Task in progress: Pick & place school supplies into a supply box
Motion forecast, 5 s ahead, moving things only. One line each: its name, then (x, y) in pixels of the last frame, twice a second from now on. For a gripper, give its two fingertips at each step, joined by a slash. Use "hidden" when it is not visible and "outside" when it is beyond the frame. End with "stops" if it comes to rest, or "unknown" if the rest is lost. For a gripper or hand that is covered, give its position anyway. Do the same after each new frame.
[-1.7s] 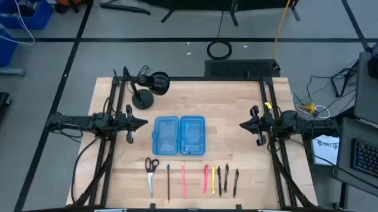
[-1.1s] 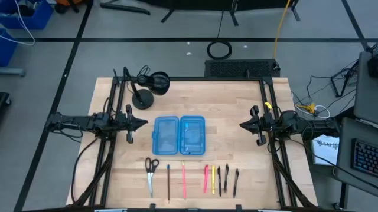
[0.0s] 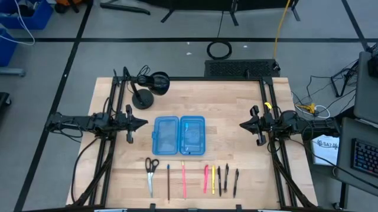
robot's left gripper: (148, 122)/(148, 122) (148, 122)/(148, 122) (148, 122)/(148, 122) (148, 122)/(148, 122) (148, 122)/(148, 122) (148, 121)/(148, 121) (148, 122)/(148, 123) (147, 116)/(147, 116) (153, 142)/(153, 142) (146, 160)/(146, 160) (155, 164)/(157, 164)

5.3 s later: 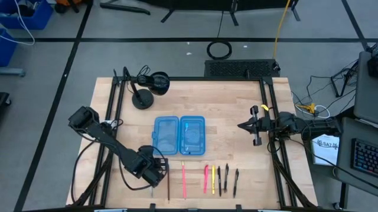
black-handled scissors: (151, 175) (151, 175) (151, 175) (148, 175) (147, 175) (147, 175) (147, 175) (146, 175) (152, 170) (172, 154) (188, 135)
robot's left gripper: (152, 163)/(158, 164) (149, 162)/(157, 162) (147, 164)/(155, 164) (148, 163)/(155, 164) (150, 161)/(157, 165) (150, 162)/(157, 164) (153, 161)/(157, 162) (154, 161)/(157, 162) (161, 162)/(163, 163) (182, 144)/(184, 144) (195, 121)/(196, 121)

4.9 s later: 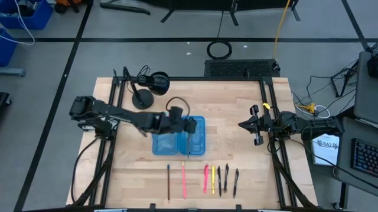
robot's left gripper: (192, 122)/(194, 122) (198, 124)/(200, 124) (194, 121)/(197, 122) (189, 120)/(192, 120) (189, 124)/(192, 124) (189, 123)/(192, 124) (188, 121)/(195, 123) (187, 110)/(191, 114) (173, 137)/(173, 138) (156, 133)/(156, 133) (155, 131)/(155, 132)

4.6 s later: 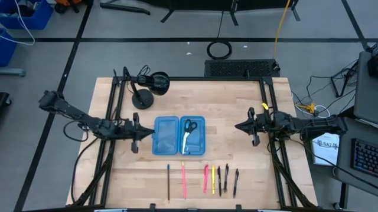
robot's left gripper: (155, 131)/(155, 131) (155, 133)/(155, 133) (154, 127)/(154, 127) (153, 124)/(153, 125) (152, 121)/(153, 122) stops
robot's right gripper: (235, 126)/(235, 126) (233, 126)/(233, 126) (235, 122)/(235, 122) (223, 150)/(223, 150) (218, 190)/(218, 190) (227, 186)/(227, 186) (234, 192)/(234, 192) (232, 191)/(236, 189) (232, 188)/(238, 187) (233, 188)/(239, 187) (241, 188)/(246, 186)

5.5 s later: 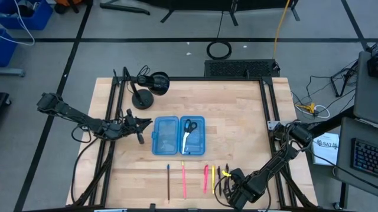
black pen: hidden hidden (211, 154) (194, 131) (190, 133) stops
robot's left gripper: (152, 119)/(153, 121) (153, 121)/(153, 122) (153, 122)/(154, 124) (153, 122)/(154, 124) (153, 123)/(154, 124) (153, 122)/(154, 124) (153, 123)/(153, 124) (153, 123)/(153, 125) (154, 126)/(154, 128) (154, 127)/(154, 129) (152, 122)/(153, 124)
robot's right gripper: (244, 188)/(245, 188) (237, 181)/(237, 181) (217, 160)/(217, 160) (194, 134)/(195, 134) (192, 136)/(193, 135) (193, 136)/(194, 136) (193, 136)/(194, 136) (191, 136)/(194, 135) (195, 129)/(197, 126) (220, 137)/(221, 136) (222, 144)/(222, 144)

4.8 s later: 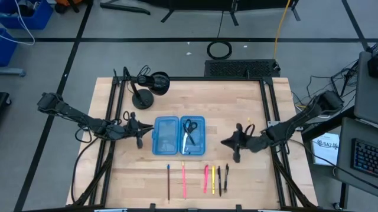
robot's left gripper: (153, 126)/(154, 128) (151, 120)/(152, 121) (151, 121)/(152, 122) (153, 128)/(154, 128) (150, 154)/(150, 154) (162, 163)/(164, 163) (163, 161)/(172, 163) (164, 163)/(173, 165) (165, 166)/(174, 168) (167, 166)/(170, 167) (170, 166)/(171, 167)
robot's right gripper: (220, 143)/(220, 143) (225, 132)/(225, 132) (234, 130)/(234, 130) stops

